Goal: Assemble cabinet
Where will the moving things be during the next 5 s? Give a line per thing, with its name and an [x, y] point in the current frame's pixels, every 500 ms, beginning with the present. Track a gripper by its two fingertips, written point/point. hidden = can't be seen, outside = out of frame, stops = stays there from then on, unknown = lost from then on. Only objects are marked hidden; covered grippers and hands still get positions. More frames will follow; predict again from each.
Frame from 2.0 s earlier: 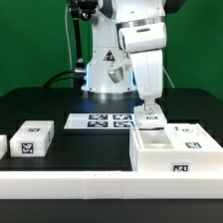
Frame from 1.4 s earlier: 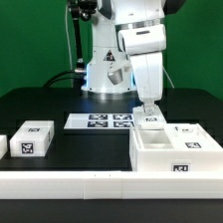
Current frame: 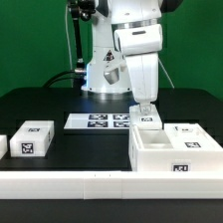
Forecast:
white cabinet body: [174, 149] [174, 149] [174, 149] [174, 149] [174, 149] [171, 149] [176, 149] [178, 149] stops
white cabinet door with handle: [145, 117] [147, 117] [148, 117] [148, 117] [148, 117] [144, 117] [150, 119] [153, 122] [156, 125] [160, 133] [162, 137]
white cabinet door with handle: [188, 137] [188, 137] [188, 137] [188, 137] [188, 137] [185, 136] [190, 137] [191, 137] stops
gripper: [145, 112]/[144, 111] [144, 112]/[144, 111] [147, 112]/[147, 111] [147, 112]/[146, 111] [147, 112]/[147, 111] [143, 112]/[143, 111] [149, 115]/[149, 114] [153, 119]/[153, 118] [155, 120]/[155, 119] [160, 131]/[159, 130] [161, 133]/[161, 132]

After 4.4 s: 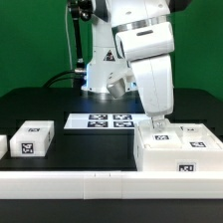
white cabinet door with handle: [159, 132] [161, 136] stops
gripper: [159, 129]/[159, 128] [161, 133]/[161, 132] [162, 135]/[160, 129] [160, 115]/[155, 105] [158, 117]/[154, 106] [155, 105]/[158, 100] [153, 105]/[166, 100] [159, 107]/[190, 100] [159, 105]/[194, 97] [152, 107]/[186, 101] [153, 112]/[189, 107]

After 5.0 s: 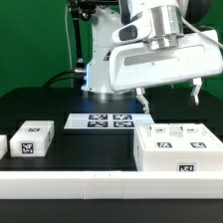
white cabinet body: [179, 149] [179, 149] [179, 149] [179, 149] [179, 149] [179, 149] [179, 149] [179, 149] [179, 141] [179, 132] [179, 126]
white cabinet door with handle: [160, 137] [160, 137] [160, 137] [160, 137] [160, 137] [160, 137] [160, 137] [160, 137] [161, 130] [162, 122] [163, 117]
white cabinet door with handle: [193, 137] [193, 137] [193, 137] [193, 137] [193, 137] [193, 137] [193, 137] [193, 137] [194, 130] [196, 122] [198, 118]
gripper: [153, 112]/[189, 107] [150, 116]/[186, 110] [142, 135]/[177, 130] [156, 140]/[191, 135] [153, 143]/[188, 137] [153, 143]/[181, 139] [160, 142]/[172, 141] [160, 142]/[172, 141] [161, 128]/[174, 126] [164, 112]/[177, 110] [167, 88]/[180, 86]

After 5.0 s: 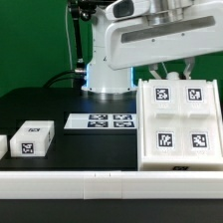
white cabinet body: [179, 126] [179, 126] [176, 126] [178, 130] [179, 134] [177, 135] stops
white cabinet door with handle: [163, 117] [164, 121] [161, 124] [162, 129] [165, 135] [163, 139] stops
white cabinet door with handle: [198, 118] [199, 120] [197, 121] [199, 127] [202, 135] [201, 138] stops
gripper: [167, 88]/[180, 86] [168, 89]/[182, 87] [161, 80]/[176, 77] [165, 81]/[180, 78] [168, 85]/[192, 81] [160, 86]/[205, 78] [159, 85]/[206, 77] [133, 57]/[176, 49] [127, 69]/[170, 62] [72, 103]/[112, 97] [68, 107]/[106, 101]

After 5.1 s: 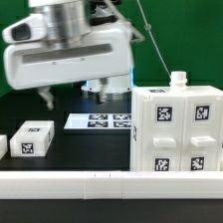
white cabinet top block: [32, 138] [32, 138] [32, 138] [32, 138] [32, 138] [32, 138] [33, 138] [33, 138] [38, 132] [56, 108] [79, 79]
gripper: [58, 108]/[96, 103] [38, 111]/[75, 107] [14, 115]/[50, 113] [15, 117]/[51, 115] [14, 125]/[49, 123] [14, 132]/[49, 130] [16, 139]/[51, 138] [18, 140]/[47, 139] [18, 139]/[48, 138] [47, 99]/[79, 97] [50, 95]/[83, 94]

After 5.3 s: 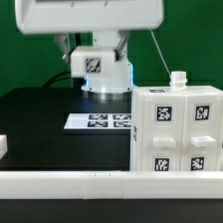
white cabinet top block: [93, 62] [112, 55] [170, 42] [178, 55] [183, 67] [186, 72] stops
gripper: [76, 60]/[114, 59] [88, 55]/[127, 54] [145, 42]/[187, 41] [152, 59]/[192, 58] [160, 68]/[200, 67] [161, 73]/[201, 71] [158, 73]/[204, 71] [158, 73]/[205, 71] [162, 74]/[201, 73] [162, 74]/[201, 73] [162, 75]/[202, 75]

